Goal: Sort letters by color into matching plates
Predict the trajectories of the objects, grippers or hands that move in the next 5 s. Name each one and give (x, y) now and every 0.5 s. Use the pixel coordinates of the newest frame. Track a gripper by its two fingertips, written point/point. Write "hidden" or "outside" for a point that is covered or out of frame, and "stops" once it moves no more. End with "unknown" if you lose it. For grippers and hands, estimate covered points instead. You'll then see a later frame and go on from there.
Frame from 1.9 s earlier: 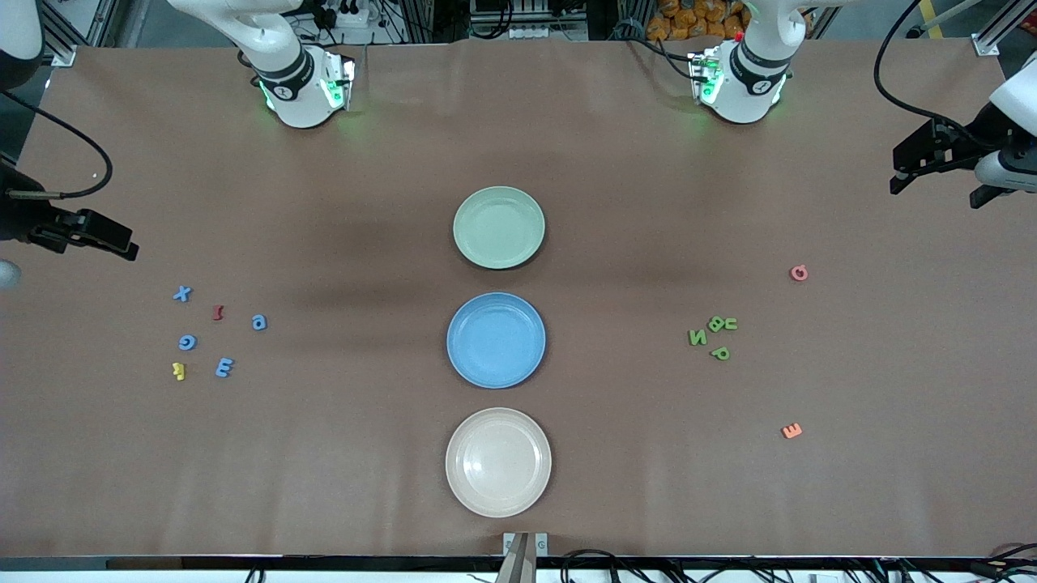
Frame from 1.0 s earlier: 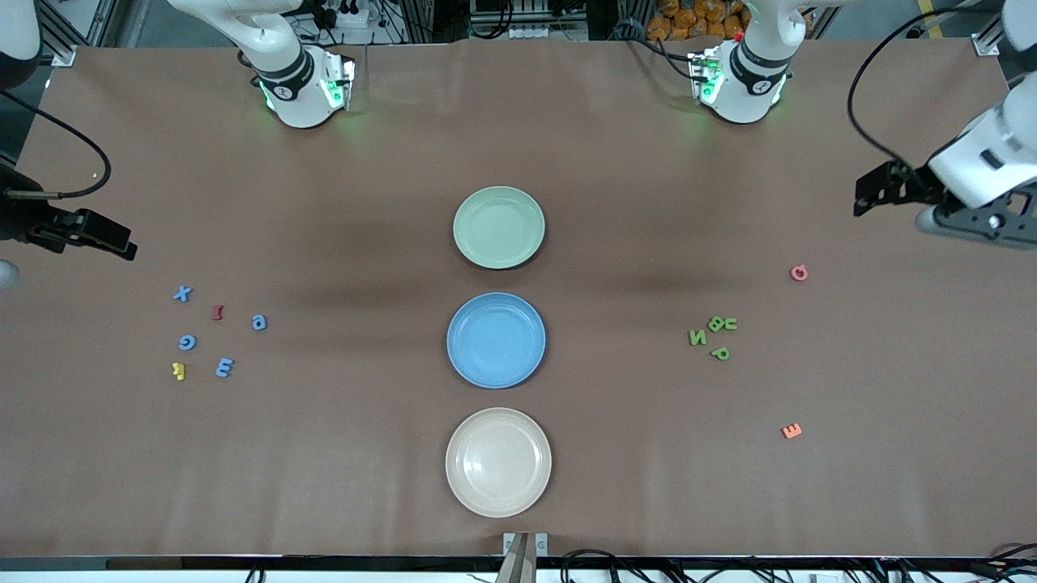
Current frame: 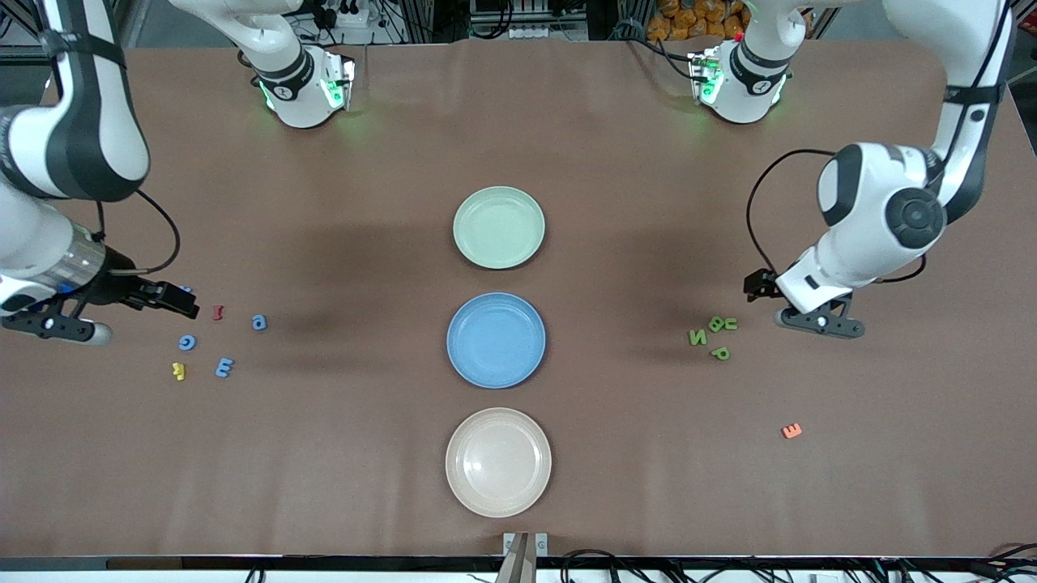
blue letter g: (259, 322) hidden hidden hidden (259, 322) (259, 322) (259, 322) (256, 328) (269, 338) (338, 337) (433, 330)
green letter B: (716, 324) hidden hidden hidden (716, 324) (716, 324) (716, 322) (716, 311) (716, 304) (716, 303) hidden
robot's left gripper: (752, 300)/(799, 308) (732, 338)/(776, 349) (723, 346)/(766, 358) (716, 333)/(757, 345) (716, 317)/(757, 328) (706, 319)/(747, 323) (709, 321)/(751, 325) (713, 326)/(752, 328) (717, 326)/(731, 325) (717, 325)/(732, 324) (699, 321)/(714, 319)
robot's right gripper: (145, 305)/(194, 313) (200, 309)/(242, 318) (228, 321)/(266, 329) (236, 320)/(273, 328) (244, 319)/(272, 325) (250, 320)/(268, 324) (253, 321)/(263, 323) (252, 327)/(262, 328) (259, 335)/(271, 336) (332, 337)/(344, 336) (425, 331)/(437, 329)

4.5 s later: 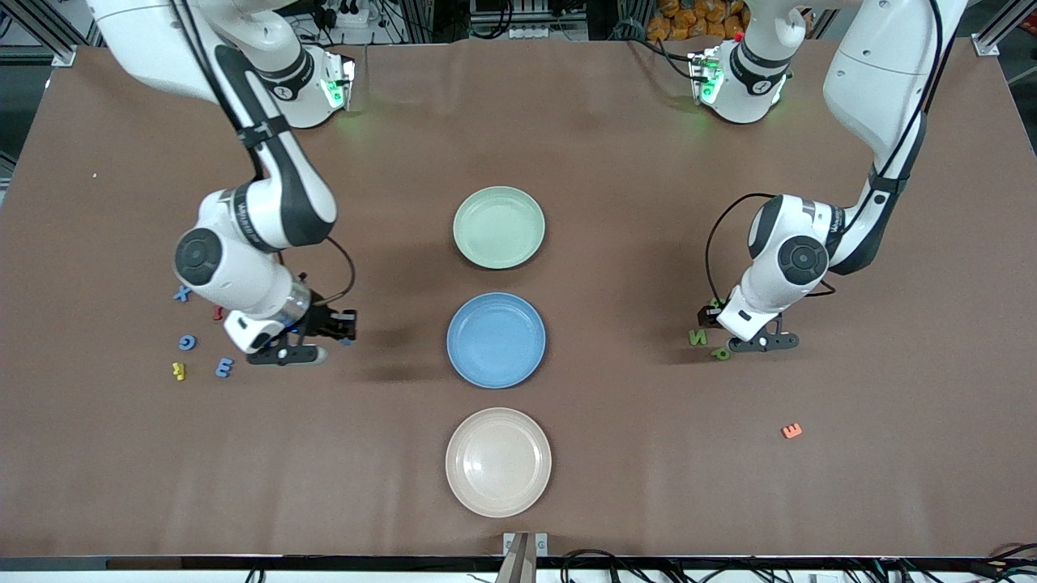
blue letter g: (345, 337) (441, 330) (478, 329) stops
robot's left gripper: (717, 325)/(732, 324) (693, 319)/(708, 317) (618, 279)/(633, 274) (558, 233)/(573, 228) (526, 211)/(540, 206) (508, 214)/(526, 207) (521, 230)/(559, 215) (599, 276)/(642, 262) (632, 290)/(677, 284) (638, 283)/(681, 287) (667, 287)/(709, 298)
robot's right gripper: (340, 336)/(352, 335) (432, 331)/(444, 329) (471, 327)/(483, 325) (439, 343)/(479, 337) (356, 365)/(402, 366) (252, 378)/(298, 375) (191, 374)/(234, 374) (180, 366)/(219, 374) (202, 360)/(237, 375) (213, 355)/(246, 370) (219, 361)/(232, 367)

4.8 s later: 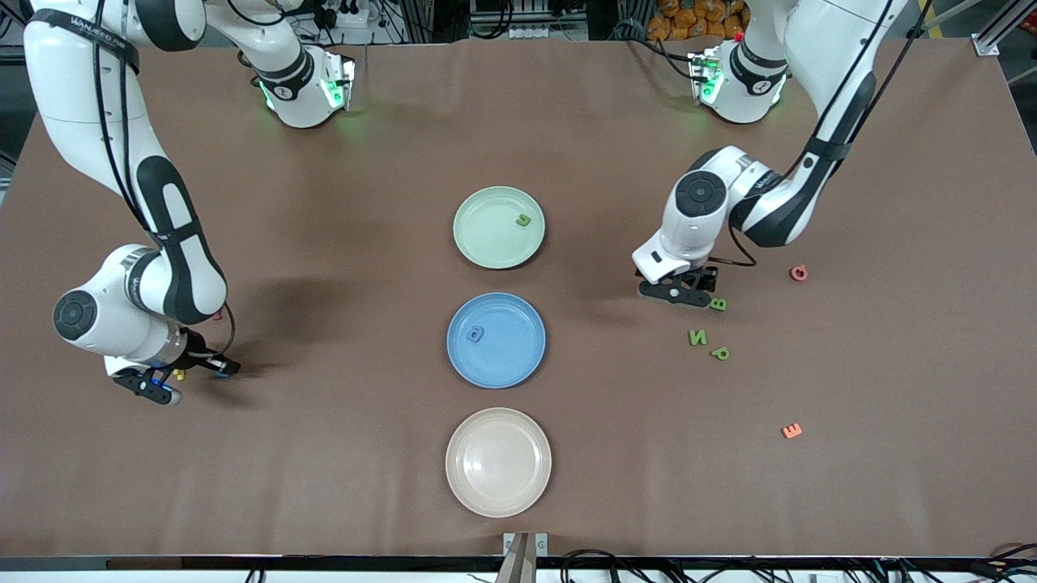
blue letter E: (224, 368) (234, 374) (244, 380) (317, 377) (391, 366) (452, 342) (485, 333) stops
robot's left gripper: (651, 284)/(694, 292) (686, 292)/(728, 305) (698, 296)/(740, 308) (695, 295)/(737, 305) (695, 295)/(736, 305) (693, 297)/(734, 306) (703, 303)/(726, 308) (707, 305)/(723, 309) (670, 307)/(686, 309) (604, 281)/(620, 281) (547, 242)/(562, 241)
robot's right gripper: (218, 360)/(236, 368) (222, 363)/(232, 367) (240, 372)/(251, 376) (303, 379)/(314, 381) (388, 363)/(400, 365) (447, 337)/(459, 338) (474, 327)/(492, 330) (446, 335)/(488, 337) (345, 360)/(391, 355) (232, 366)/(279, 362) (163, 355)/(209, 355)

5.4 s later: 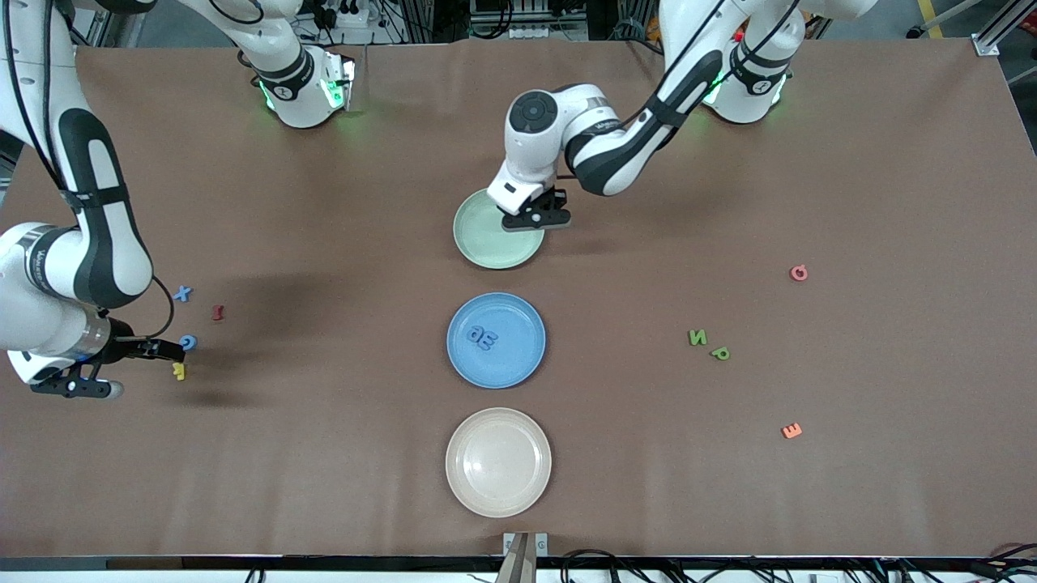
round blue letter G: (186, 342) (186, 342) (186, 342) (184, 343) (182, 343) (189, 349) (203, 360) (267, 373) (365, 366) (447, 347) (472, 347)
robot's left gripper: (522, 221)/(538, 220) (500, 208)/(517, 205) (517, 241)/(553, 221) (609, 322)/(634, 286) (692, 370)/(703, 327) (711, 387)/(719, 344) (714, 388)/(724, 347) (707, 384)/(718, 345) (713, 385)/(723, 346) (714, 382)/(722, 350) (717, 374)/(719, 362)
robot's right gripper: (136, 353)/(181, 357) (138, 346)/(178, 351) (158, 343)/(197, 347) (166, 339)/(203, 342) (173, 342)/(191, 343) (178, 346)/(193, 347) (195, 357)/(210, 358) (262, 373)/(277, 375) (361, 366)/(376, 366) (433, 358)/(449, 356) (468, 348)/(485, 344)

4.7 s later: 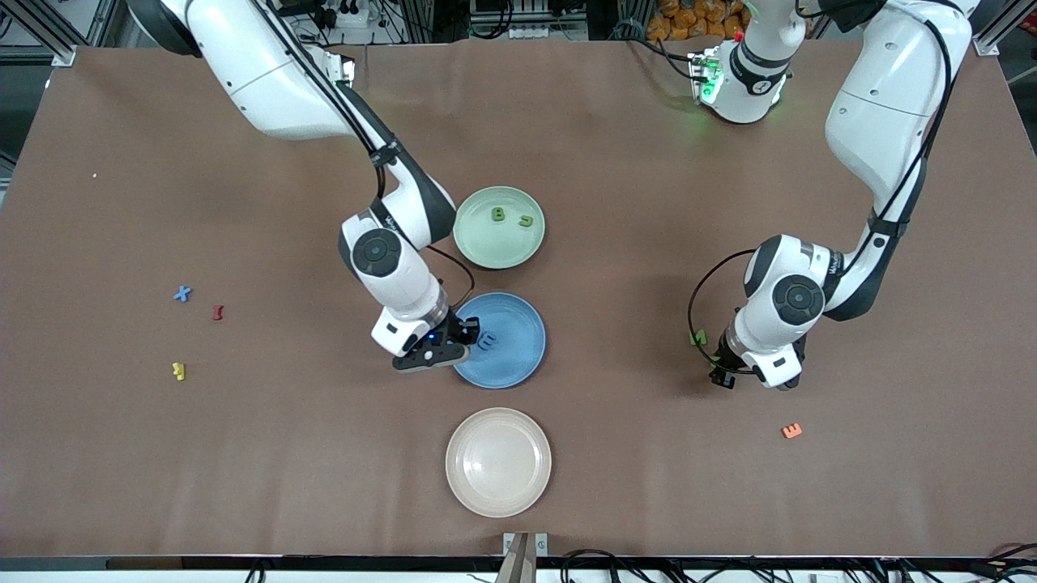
green letter P: (719, 356) (718, 359) (693, 358) hidden hidden (514, 232) hidden (517, 233) stops
robot's left gripper: (716, 377)/(720, 358) (717, 374)/(719, 362) (693, 372)/(696, 360) (617, 326)/(622, 315) (538, 259)/(546, 249) (506, 228)/(514, 219) (507, 253)/(531, 223) (577, 319)/(595, 281) (616, 334)/(645, 303) (633, 331)/(673, 315) (654, 319)/(696, 315)
robot's right gripper: (452, 353)/(468, 350) (465, 349)/(490, 342) (434, 358)/(477, 347) (358, 376)/(403, 362) (227, 375)/(276, 359) (144, 353)/(193, 344) (128, 323)/(172, 321) (140, 303)/(177, 315) (158, 291)/(191, 305) (160, 284)/(193, 299) (167, 283)/(196, 297)

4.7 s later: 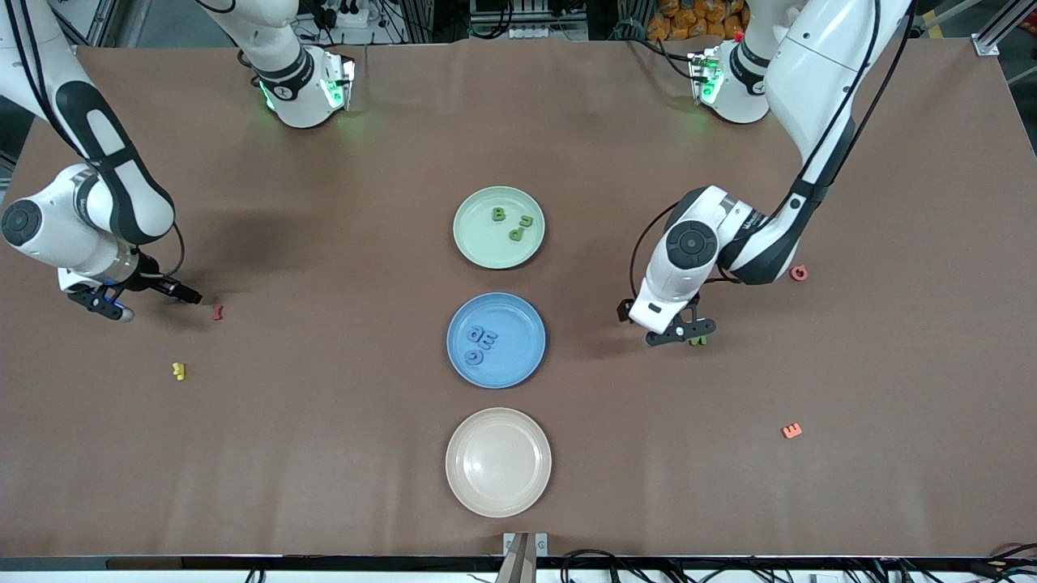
blue letter X: (183, 293) (182, 294) (182, 296) (177, 310) (192, 338) (241, 351) (288, 356) hidden hidden hidden (476, 343)
robot's left gripper: (632, 321)/(673, 311) (668, 325)/(711, 322) (672, 333)/(714, 332) (670, 334)/(711, 334) (680, 338)/(708, 339) (686, 341)/(701, 341) (651, 325)/(666, 324) (615, 293)/(630, 290) (597, 261)/(611, 256) (575, 235)/(590, 229) (571, 232)/(585, 226)
robot's right gripper: (165, 284)/(196, 299) (170, 285)/(194, 295) (174, 289)/(185, 293) (173, 305)/(184, 307) (181, 337)/(194, 335) (235, 352)/(248, 349) (304, 368)/(318, 362) (387, 371)/(399, 363) (443, 348)/(454, 339) (471, 341)/(487, 327) (434, 359)/(470, 330)

